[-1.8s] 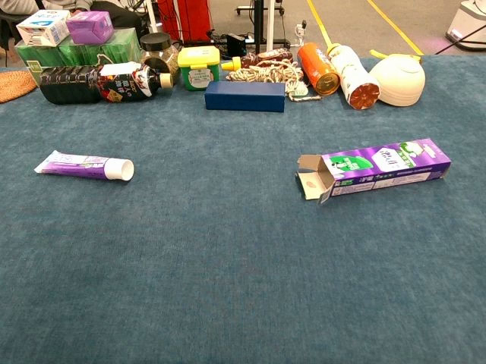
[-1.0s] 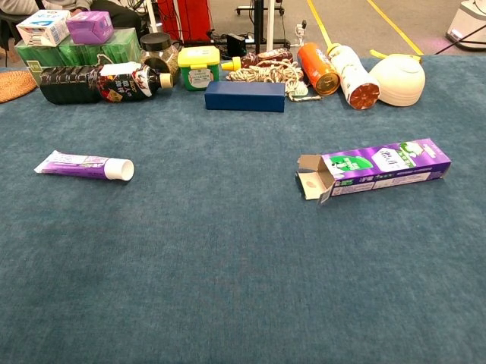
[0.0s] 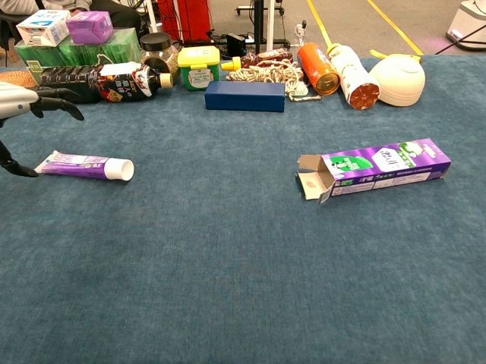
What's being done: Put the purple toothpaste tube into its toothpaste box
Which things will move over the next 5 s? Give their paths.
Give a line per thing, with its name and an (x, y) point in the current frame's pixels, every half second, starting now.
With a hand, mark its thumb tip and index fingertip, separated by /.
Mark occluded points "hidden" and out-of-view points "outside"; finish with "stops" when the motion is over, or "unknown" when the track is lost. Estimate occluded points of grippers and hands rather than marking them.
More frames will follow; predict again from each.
purple toothpaste tube: (85, 165) (85, 165) (85, 165) (87, 167) (81, 159) (48, 118) (11, 71) (3, 66) (0, 68) (2, 67) (33, 68)
purple toothpaste box: (381, 168) (381, 168) (381, 168) (381, 168) (381, 168) (381, 168) (381, 168) (381, 168) (382, 169) (368, 156) (333, 147)
left robot hand: (38, 175)/(83, 119) (57, 177)/(91, 136) (68, 179)/(92, 149) (75, 177)/(86, 157) (72, 168)/(76, 150) (32, 127)/(35, 104) (0, 81)/(0, 55) (0, 77)/(0, 51) (0, 79)/(0, 52) (0, 79)/(0, 52) (22, 80)/(23, 53)
right robot hand: outside outside outside outside outside outside (484, 180)/(427, 127) (434, 187)/(382, 130) (400, 190)/(365, 143) (375, 180)/(354, 136) (341, 173)/(325, 124)

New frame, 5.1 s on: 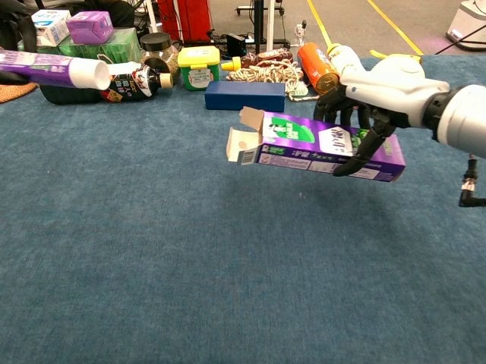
purple toothpaste tube: (43, 69) (102, 85) (138, 91) (147, 93) (159, 93) (179, 93) (189, 81) (193, 46) hidden hidden hidden
purple toothpaste box: (325, 146) (292, 131) (275, 122) (275, 120) (273, 119) (272, 115) (277, 106) (284, 86) (310, 52) (346, 118) (384, 147)
left robot hand: (29, 80)/(30, 55) (93, 96)/(94, 71) (128, 102)/(128, 77) (138, 105)/(138, 79) (152, 104)/(151, 79) (173, 106)/(172, 80) (169, 88)/(173, 65) (121, 19)/(141, 14) outside outside outside
right robot hand: (333, 174)/(317, 124) (300, 158)/(291, 108) (283, 149)/(273, 97) (283, 148)/(273, 96) (281, 146)/(273, 94) (278, 143)/(273, 91) (283, 134)/(280, 82) (289, 118)/(290, 63) (310, 83)/(322, 29) (352, 143)/(341, 94) (393, 164)/(369, 116)

